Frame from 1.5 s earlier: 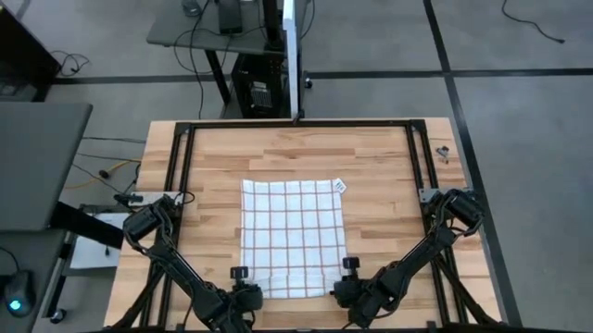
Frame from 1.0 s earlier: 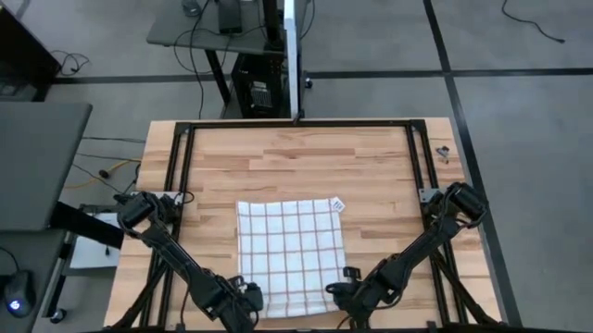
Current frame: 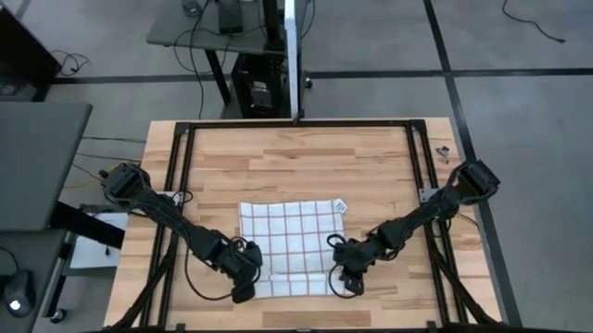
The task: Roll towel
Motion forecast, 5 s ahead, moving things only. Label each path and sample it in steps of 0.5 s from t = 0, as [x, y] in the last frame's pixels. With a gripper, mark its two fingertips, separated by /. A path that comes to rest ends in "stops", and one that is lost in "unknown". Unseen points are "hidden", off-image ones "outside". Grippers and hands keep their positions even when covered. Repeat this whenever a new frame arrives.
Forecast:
robot's left gripper: [250, 281]/[250, 281] [251, 273]/[252, 276] [251, 267]/[252, 273] [252, 280]/[253, 287] [247, 268]/[249, 275] [274, 265]/[275, 272] [267, 292]/[268, 302] [259, 296]/[259, 305] [259, 288]/[260, 297] [259, 284]/[262, 298] [257, 277]/[258, 292]
robot's right gripper: [342, 281]/[342, 281] [340, 269]/[341, 265] [342, 263]/[344, 254] [327, 276]/[327, 267] [330, 279]/[330, 270] [330, 272]/[328, 262] [351, 290]/[346, 275] [337, 299]/[335, 283] stops

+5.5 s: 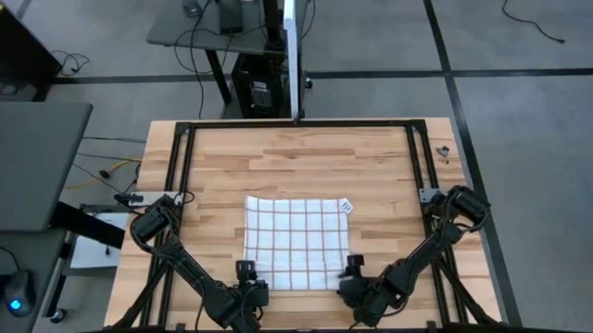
white checkered towel: [296, 243] [296, 243] [296, 243] [298, 265] [305, 277] [308, 271] [307, 264] [306, 259] stops
robot's left gripper: [259, 277]/[259, 292] [260, 277]/[260, 291] [260, 282]/[260, 282] [257, 313]/[257, 313] [259, 324]/[259, 324] [264, 293]/[264, 293] [265, 275]/[265, 275] [267, 272]/[267, 274] [261, 250]/[263, 261] [280, 264]/[283, 274] [264, 275]/[268, 284]
robot's right gripper: [339, 293]/[338, 277] [338, 288]/[337, 273] [342, 281]/[341, 278] [349, 305]/[349, 305] [356, 329]/[356, 328] [357, 301]/[357, 301] [353, 276]/[353, 275] [354, 271]/[356, 265] [361, 277]/[365, 262] [345, 276]/[347, 260] [345, 284]/[345, 268]

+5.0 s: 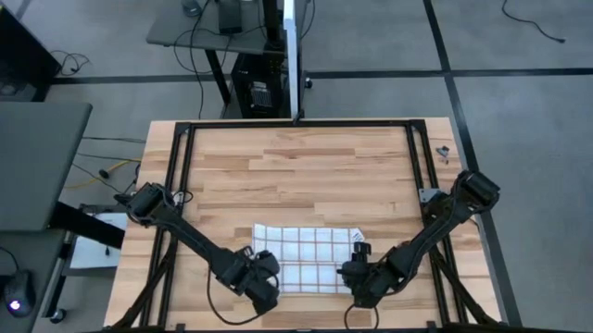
robot's left gripper: [264, 275]/[268, 284] [261, 272]/[266, 281] [278, 276]/[282, 285] [282, 271]/[286, 287] [248, 290]/[248, 309] [265, 292]/[262, 309] [269, 285]/[267, 301] [268, 271]/[268, 286] [268, 273]/[268, 288] [267, 271]/[266, 286] [269, 268]/[268, 282]
robot's right gripper: [345, 284]/[345, 268] [348, 281]/[348, 266] [347, 280]/[347, 263] [349, 289]/[345, 271] [342, 308]/[341, 289] [343, 317]/[345, 300] [344, 318]/[346, 301] [343, 317]/[345, 300] [342, 301]/[343, 285] [344, 290]/[344, 275] [342, 283]/[342, 269]

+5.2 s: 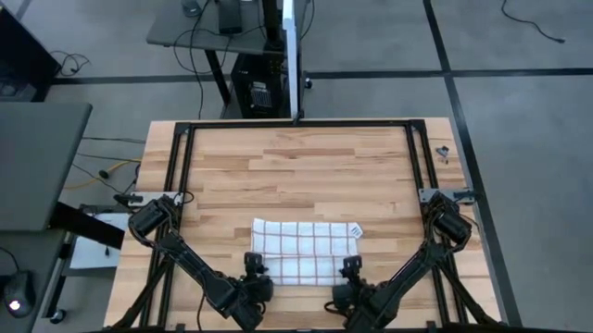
white checkered towel: [304, 253] [304, 256] [303, 270] [302, 283] [305, 288] [310, 288] [313, 284] [313, 277] [312, 275] stops
robot's left gripper: [269, 269]/[269, 281] [265, 285]/[265, 286] [256, 325]/[256, 325] [256, 313]/[256, 313] [261, 299]/[261, 300] [267, 299]/[267, 300] [270, 288]/[270, 289] [272, 279]/[272, 284] [268, 264]/[269, 270] [267, 285]/[267, 291] [265, 284]/[265, 290]
robot's right gripper: [342, 279]/[341, 267] [344, 286]/[344, 286] [349, 326]/[349, 326] [349, 315]/[349, 315] [349, 299]/[349, 299] [353, 303]/[353, 303] [353, 298]/[353, 298] [354, 288]/[356, 281] [357, 276]/[358, 268] [334, 301]/[334, 294] [353, 294]/[354, 287]

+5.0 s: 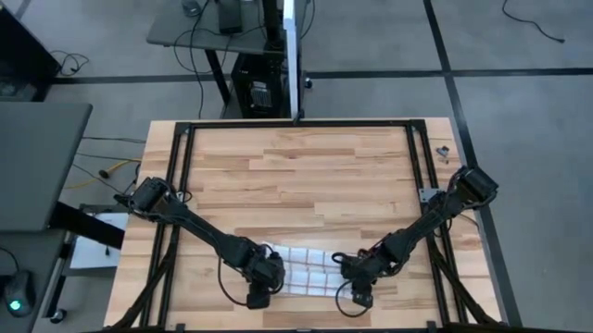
white checkered towel: [313, 272] [313, 272] [313, 273] [313, 273] [313, 273] [313, 273] [314, 273] [315, 272] [316, 272] [321, 303] [328, 307]
robot's left gripper: [265, 284]/[265, 290] [272, 286]/[272, 292] [292, 287]/[291, 295] [264, 294]/[262, 308] [268, 292]/[267, 303] [270, 287]/[270, 297] [274, 281]/[274, 291] [279, 277]/[279, 286] [274, 288]/[274, 288] [267, 318]/[267, 318] [277, 307]/[277, 307]
robot's right gripper: [353, 294]/[354, 287] [354, 298]/[354, 291] [346, 304]/[343, 296] [358, 318]/[355, 302] [350, 313]/[350, 299] [349, 308]/[350, 292] [352, 296]/[353, 281] [351, 295]/[352, 280] [353, 294]/[353, 293] outside outside

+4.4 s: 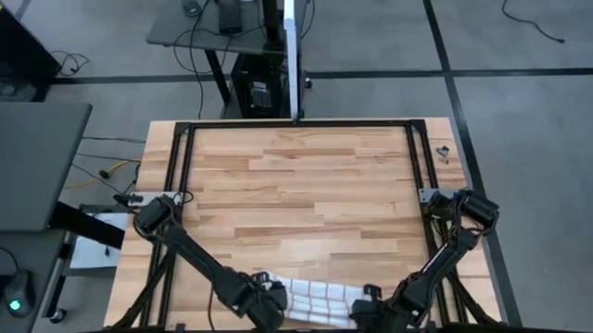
white checkered towel: [320, 302] [327, 306] [332, 308] [332, 303] [334, 295] [335, 296] [335, 287] [331, 265] [325, 248] stops
robot's left gripper: [269, 315]/[269, 315] [275, 309]/[275, 309] [287, 290]/[287, 290] [287, 279]/[288, 282] [286, 270]/[287, 278] [295, 272]/[295, 279] [291, 290]/[291, 298] [283, 263]/[284, 270] [280, 244]/[281, 251] [281, 241]/[281, 241] [260, 223]/[260, 223]
robot's right gripper: [362, 330]/[362, 330] outside [374, 321]/[374, 321] [371, 313]/[373, 309] [379, 298]/[381, 292] [371, 307]/[370, 301] [378, 310]/[378, 303] [368, 281]/[368, 274] [363, 256]/[363, 250] [359, 259]/[358, 256] [356, 209]/[356, 207]

